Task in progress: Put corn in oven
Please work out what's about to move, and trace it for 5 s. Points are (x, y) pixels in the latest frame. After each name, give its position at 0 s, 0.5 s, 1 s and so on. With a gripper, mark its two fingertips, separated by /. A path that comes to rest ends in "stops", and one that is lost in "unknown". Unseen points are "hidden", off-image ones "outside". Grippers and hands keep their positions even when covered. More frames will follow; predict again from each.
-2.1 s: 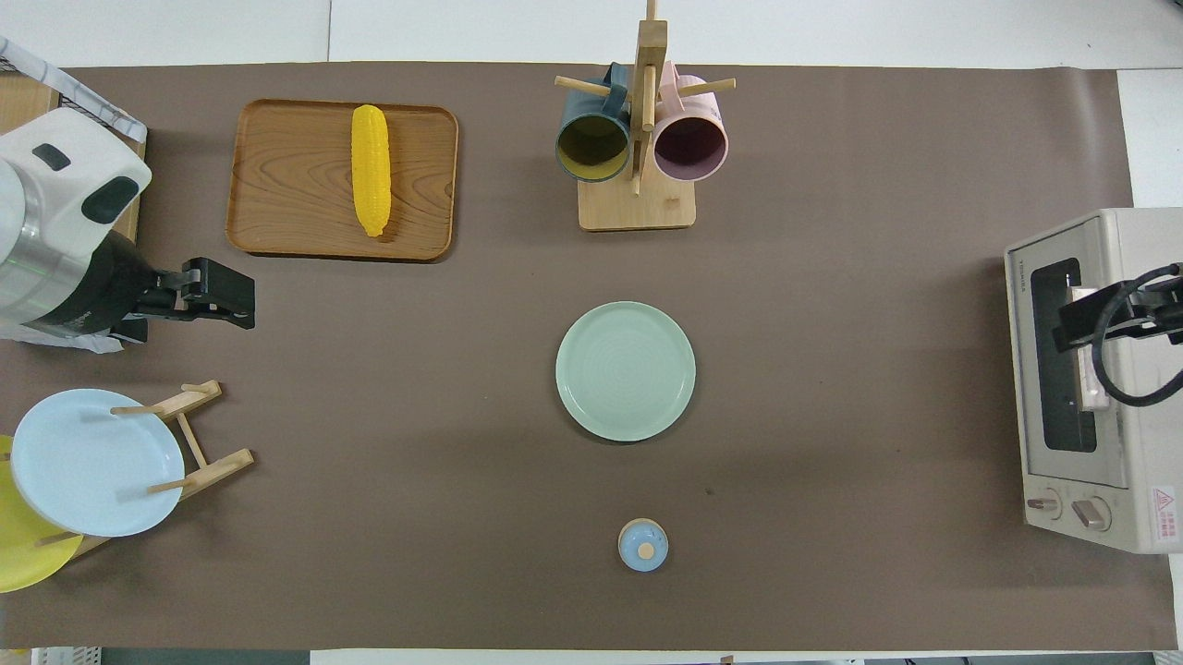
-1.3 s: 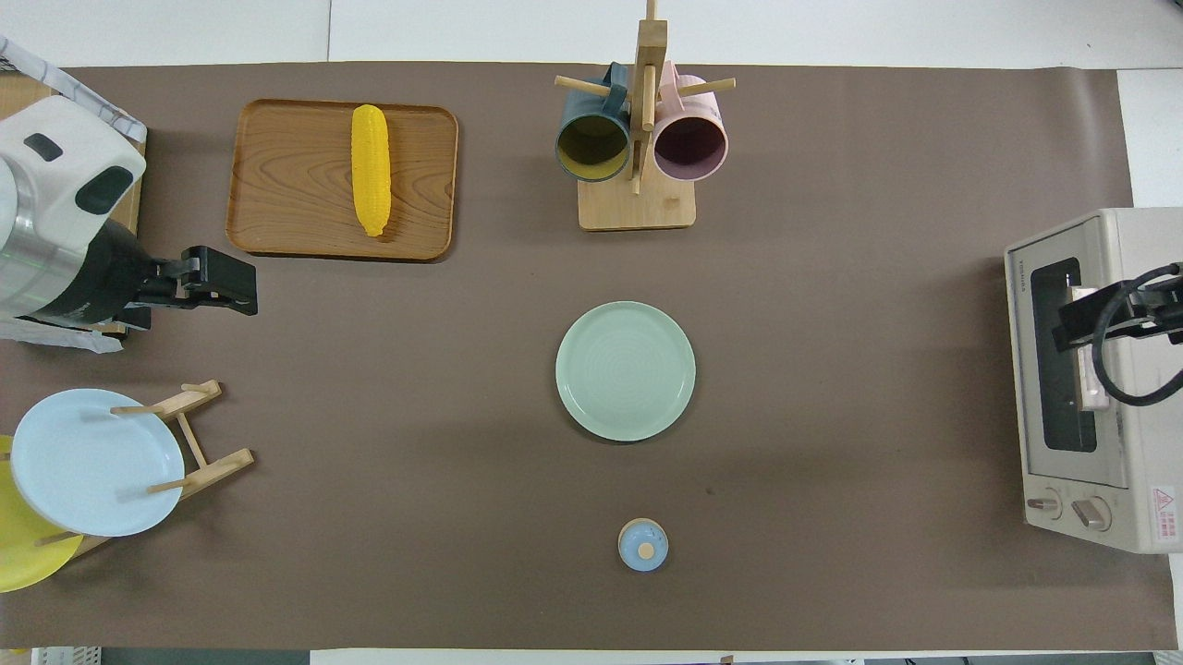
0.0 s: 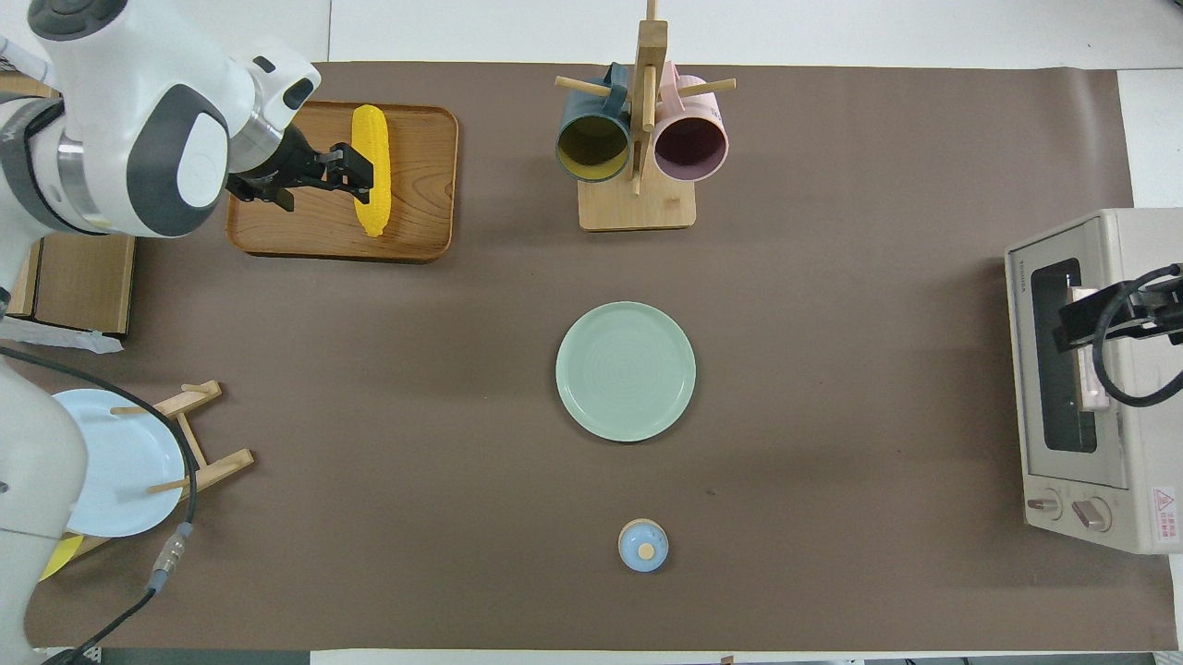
yellow corn cob: (372, 170) (372, 170) (372, 170) (372, 170) (373, 170) (390, 194) (440, 271) (535, 352) (624, 388) (628, 381) (628, 372)
toaster oven door: (1067, 347) (1067, 347) (1067, 347) (1067, 347) (1067, 347) (1067, 347) (1067, 347) (1065, 347) (1049, 349) (1005, 354) (970, 358)
robot's left gripper: (379, 179)/(313, 182) (383, 167)/(319, 166) (394, 162)/(333, 161) (402, 161)/(341, 158) (393, 164)/(358, 162) (381, 156)/(342, 157) (482, 285)/(437, 289) (605, 366)/(564, 370) (643, 369)/(605, 372) (644, 363)/(606, 367) (649, 350)/(582, 357)
robot's right gripper: (1174, 330)/(1067, 338) (1174, 330)/(1067, 338) (1156, 312)/(1059, 319) (1132, 334)/(1122, 335) (1114, 344)/(1113, 345) (1106, 354)/(1105, 353) (1100, 344)/(1100, 344) (1096, 346)/(1096, 346) (1076, 345)/(1075, 345) (976, 344)/(976, 344) (912, 346)/(912, 346)

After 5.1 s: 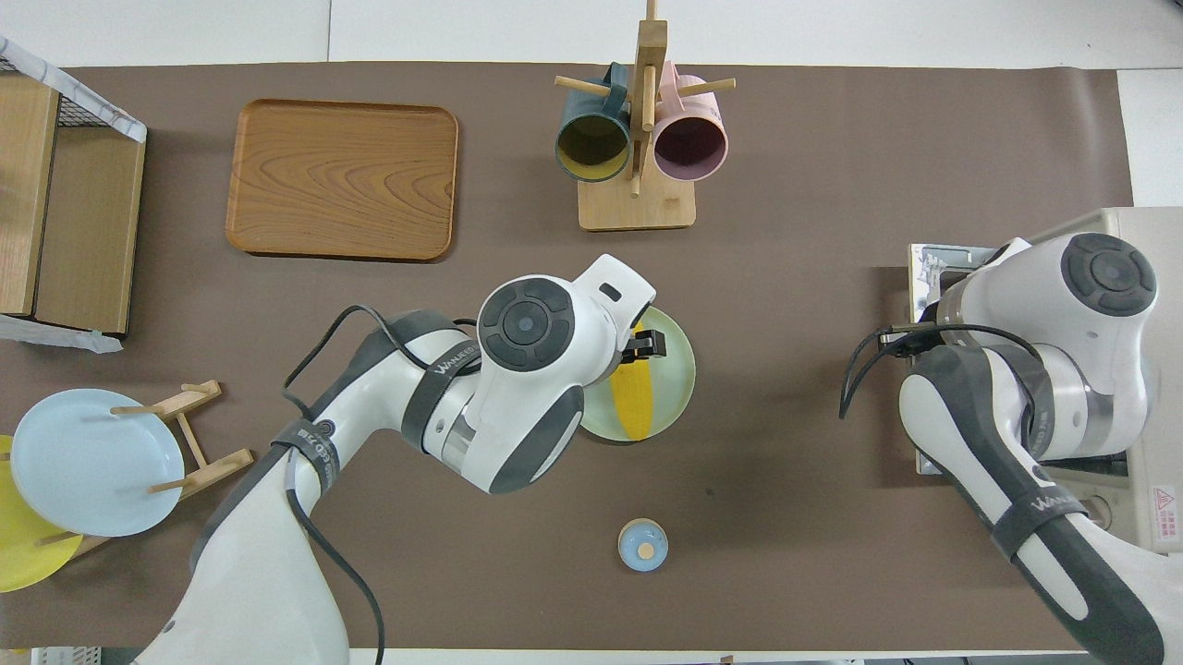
yellow corn cob: (628, 371) (628, 371) (628, 371) (628, 371) (628, 371) (628, 371) (628, 371) (628, 371) (629, 372) (643, 390) (736, 391)
light green plate: (625, 371) (625, 371) (625, 371) (625, 371) (625, 371) (625, 371) (625, 371) (625, 371) (625, 372) (637, 384) (724, 385)
robot's left gripper: (644, 346)/(577, 354) (461, 279)/(382, 290) (292, 278)/(201, 286) (267, 338)/(166, 344) (257, 337)/(153, 342) (255, 331)/(151, 335) (256, 336)/(152, 340) stops
robot's right gripper: (907, 347)/(907, 347) (889, 348)/(888, 348) (887, 337)/(886, 337) (874, 325)/(835, 330) (860, 314)/(800, 323) (742, 332)/(669, 332) (623, 361)/(555, 356) (594, 372)/(528, 370) (588, 384)/(545, 386) (574, 391)/(570, 391) (635, 390)/(633, 391)

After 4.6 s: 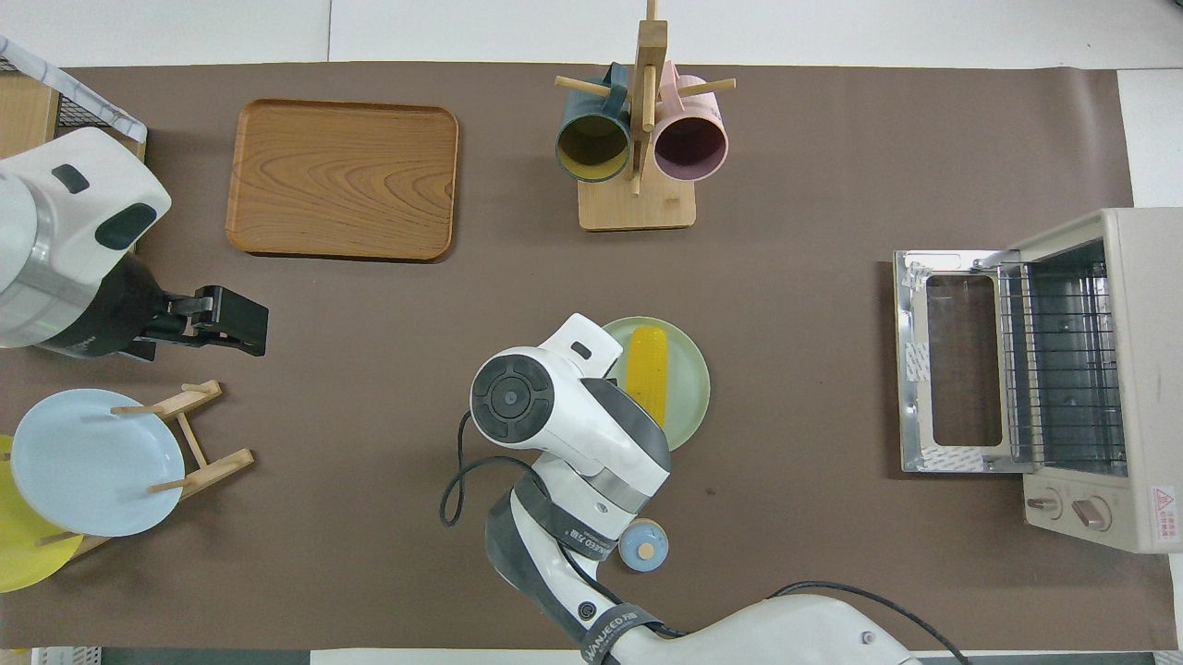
yellow corn cob: (645, 393) (755, 390) (939, 384) hidden hidden hidden hidden (1035, 362) hidden (1055, 368) (1055, 368)
light green plate: (640, 386) (742, 384) (928, 384) hidden hidden hidden hidden (1055, 356) stops
robot's right gripper: (579, 392)/(575, 393) (658, 385)/(656, 386) (835, 385)/(832, 385) (977, 366)/(975, 366) (997, 359)/(994, 360) (1005, 361)/(1003, 361) (1004, 363)/(1000, 363) (1018, 370)/(990, 374) (980, 344)/(979, 344) (893, 339)/(892, 339) (884, 360)/(883, 360)

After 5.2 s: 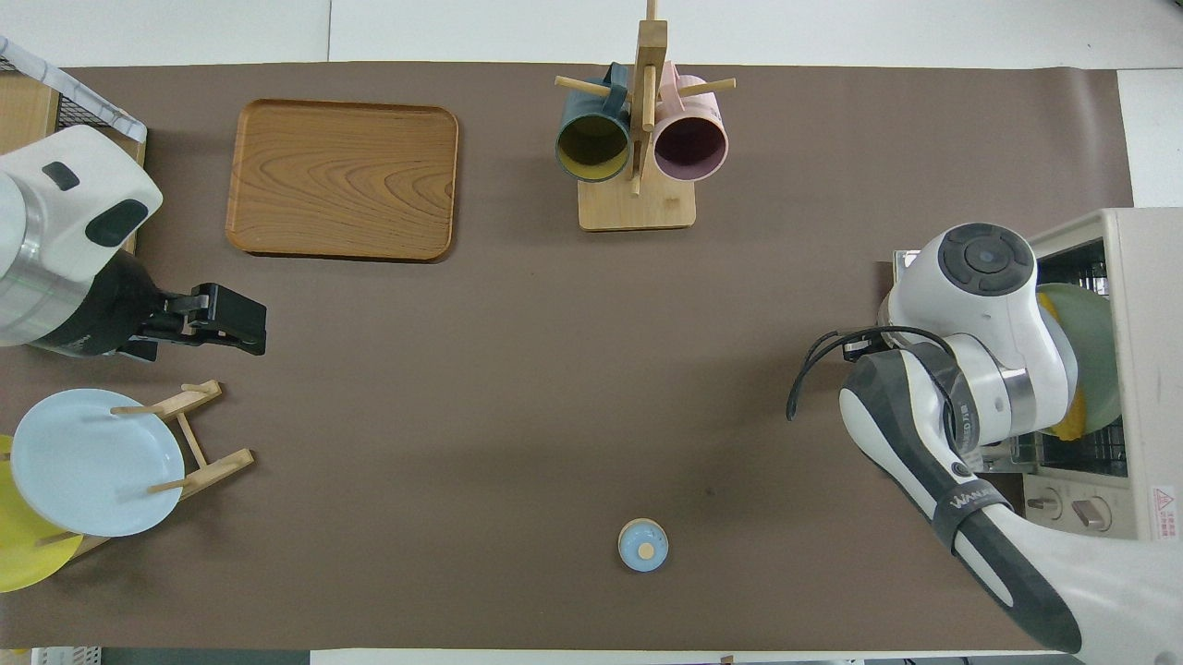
light green plate: (1057, 358) (1057, 358) hidden hidden hidden (1116, 358) stops
toaster oven door: (959, 360) (959, 360) (990, 356) (1034, 350) (1061, 347) stops
robot's right gripper: (886, 368)/(885, 368) (894, 372)/(893, 372) (923, 369)/(922, 369) (1051, 360)/(1050, 361) (1093, 361)/(1092, 361) (1116, 343)/(1111, 345) (1163, 321)/(1143, 324) outside/(1100, 324) outside/(1096, 324) stops

